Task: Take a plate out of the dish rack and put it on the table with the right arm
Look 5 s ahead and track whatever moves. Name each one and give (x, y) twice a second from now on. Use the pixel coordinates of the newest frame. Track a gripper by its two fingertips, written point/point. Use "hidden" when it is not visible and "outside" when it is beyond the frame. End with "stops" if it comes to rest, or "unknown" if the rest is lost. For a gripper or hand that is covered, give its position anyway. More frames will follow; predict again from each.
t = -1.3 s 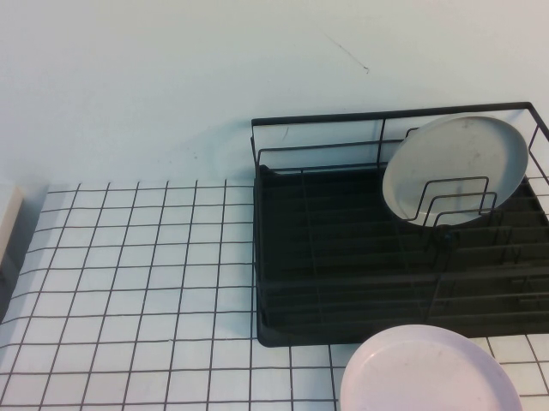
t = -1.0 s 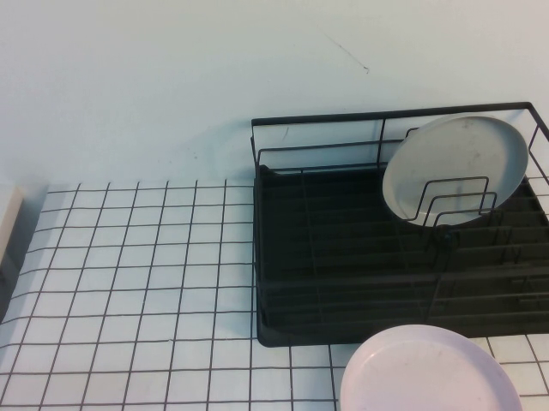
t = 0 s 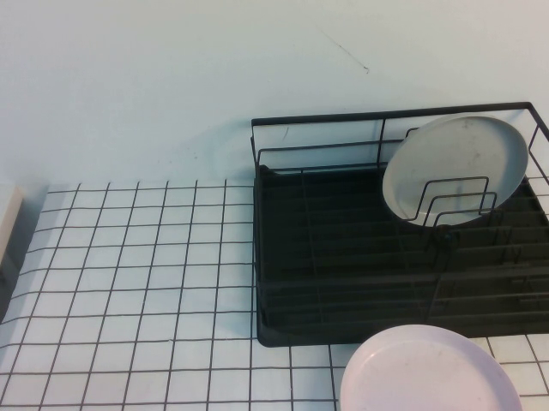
grey plate: (456, 171) (456, 171) (456, 171) (456, 171) (456, 171) (455, 170) (458, 158) (513, 133) (531, 223) (475, 346) (458, 368)
black robot gripper: outside outside outside outside outside (481, 129)/(495, 101) (474, 129)/(480, 119) outside outside (511, 359)/(514, 367) (497, 355)/(500, 363)

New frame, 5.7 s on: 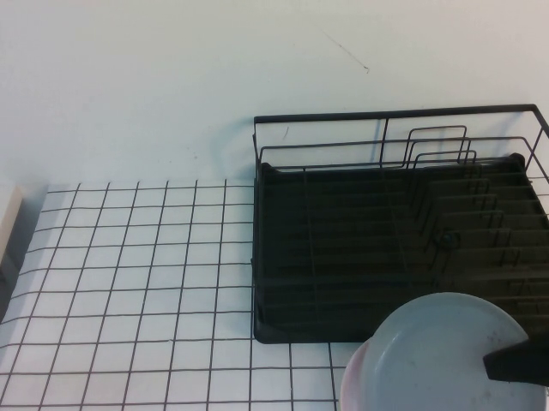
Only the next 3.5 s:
grey plate: (455, 373) (433, 387) (432, 394) stops
black robot gripper: (485, 366)/(489, 372) (504, 303)/(513, 280) outside outside outside outside outside outside

